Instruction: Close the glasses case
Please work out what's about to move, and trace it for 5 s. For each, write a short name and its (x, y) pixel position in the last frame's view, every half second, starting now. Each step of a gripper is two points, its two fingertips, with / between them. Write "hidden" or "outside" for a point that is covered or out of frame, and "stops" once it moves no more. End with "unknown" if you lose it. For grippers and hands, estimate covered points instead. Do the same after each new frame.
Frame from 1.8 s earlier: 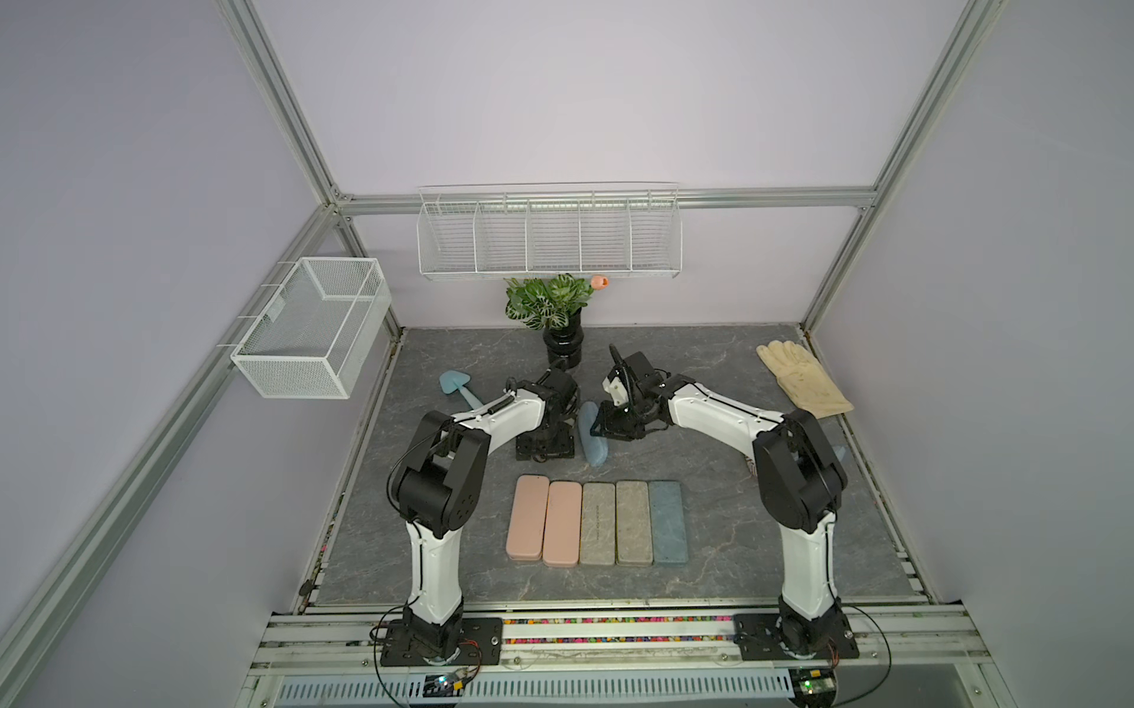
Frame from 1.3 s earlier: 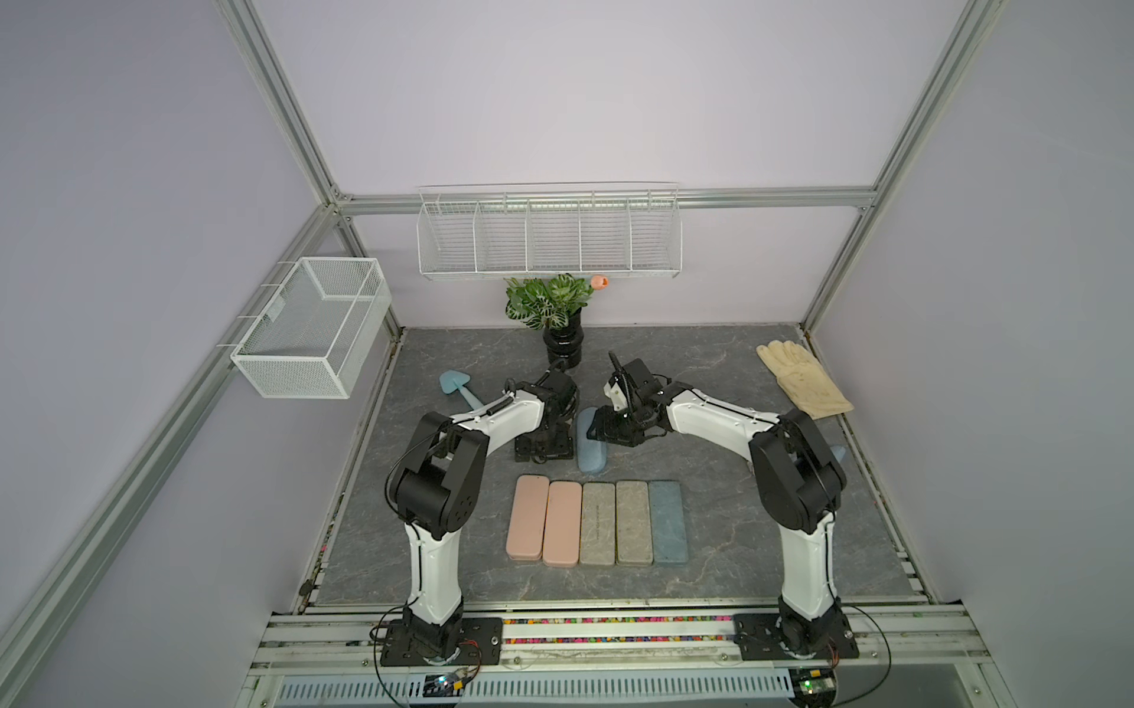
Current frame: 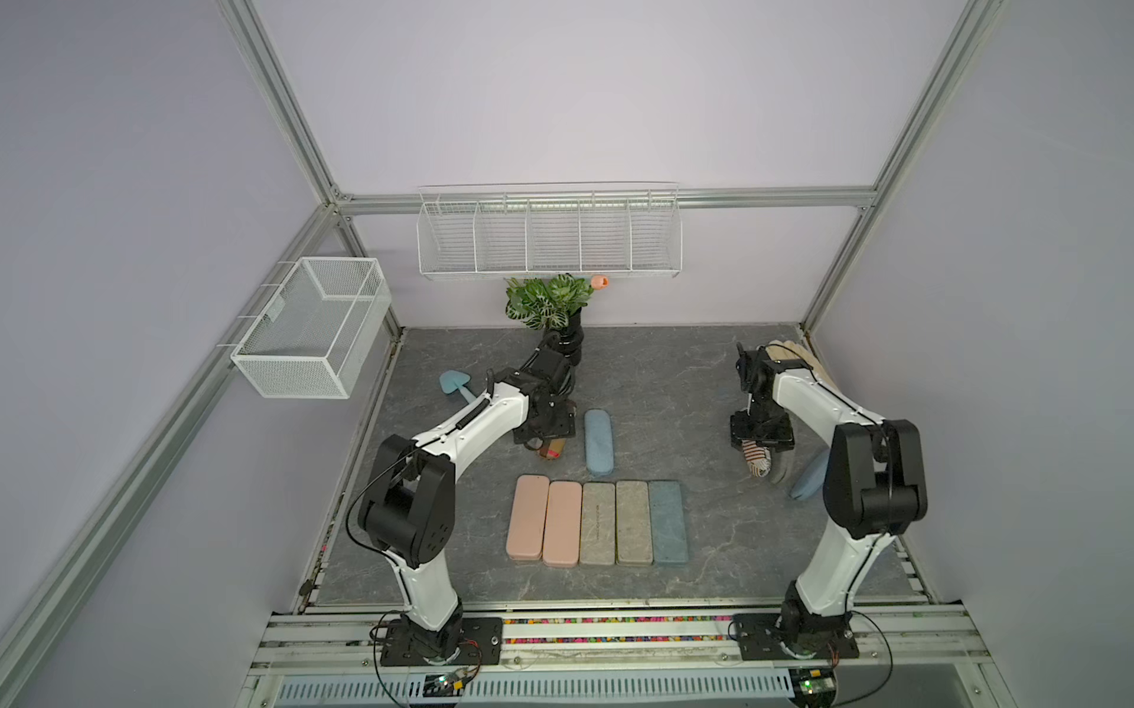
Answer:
flag-print glasses case: (755, 444) (730, 437) (638, 427) (629, 437) stops
grey rounded glasses case: (783, 451) (797, 458) (797, 458) (797, 458) (797, 458) (797, 458) (796, 458) (792, 458) (771, 450) (699, 431) (663, 435)
robot's left gripper: (533, 436)/(568, 432) (529, 432)/(564, 426) (516, 429)/(551, 422) (515, 429)/(549, 421) (514, 428)/(549, 420) (521, 424)/(555, 415) (521, 427)/(554, 418) (520, 427)/(552, 418) (517, 428)/(550, 419) (508, 424)/(541, 415) (503, 429)/(536, 418)
robot's right gripper: (741, 448)/(775, 450) (723, 440)/(736, 442) (632, 431)/(642, 435) (620, 443)/(634, 450) (661, 409)/(692, 415) (781, 430)/(823, 445) (770, 458)/(811, 476) (773, 459)/(810, 480) (758, 456)/(783, 467) (679, 438)/(703, 442) (648, 448)/(672, 450)

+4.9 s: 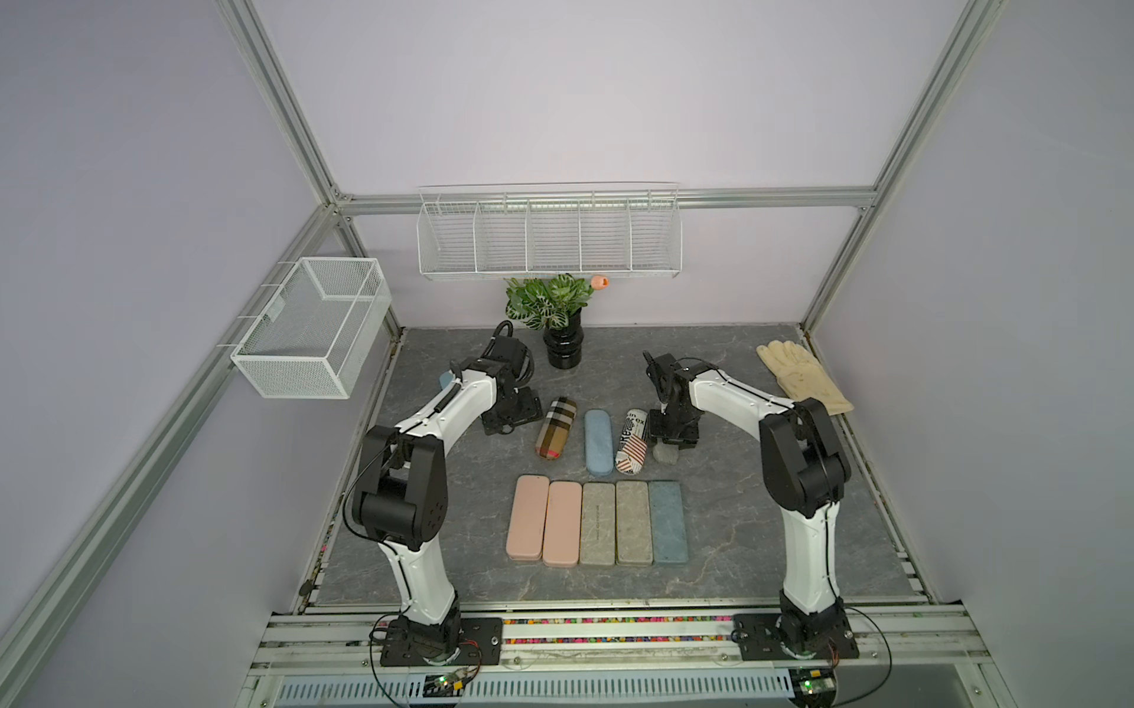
blue rounded glasses case: hidden (826, 476) hidden (826, 476) (824, 478) (808, 465) (726, 431) (682, 431) (687, 440) (689, 442) (679, 440)
robot's right gripper: (652, 445)/(676, 448) (638, 455)/(667, 457) (668, 430)/(706, 434) (799, 458)/(843, 477) (808, 489)/(843, 506) (804, 480)/(818, 487) (722, 424)/(732, 429) (682, 442)/(690, 448) (687, 451)/(704, 462) (733, 443)/(734, 444) (716, 456)/(718, 457)

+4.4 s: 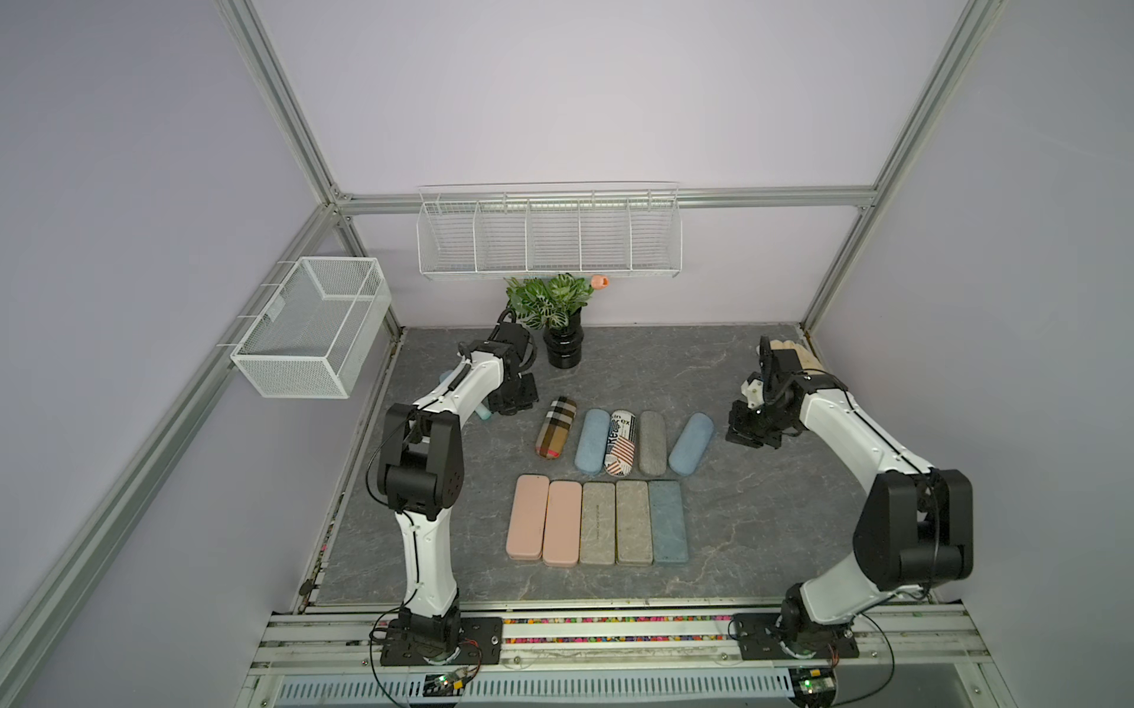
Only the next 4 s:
grey rounded glasses case: (652, 442) (648, 442) (644, 442) (637, 444) stops
blue rounded glasses case: (691, 442) (681, 440) (672, 438) (663, 438) stops
robot's left gripper: (517, 411)/(527, 408) (523, 421)/(530, 419) (532, 426)/(539, 424) (529, 437)/(536, 436) (525, 440)/(532, 438) (490, 423)/(522, 414) (428, 432)/(472, 417) (396, 455)/(443, 434) (401, 447)/(445, 427)
robot's right gripper: (726, 438)/(730, 440) (721, 461)/(723, 461) (689, 441)/(692, 441) (670, 435)/(673, 435) (667, 438)/(670, 438) (700, 418)/(712, 417) (740, 424)/(783, 425) (757, 428)/(799, 433) (749, 418)/(789, 422)

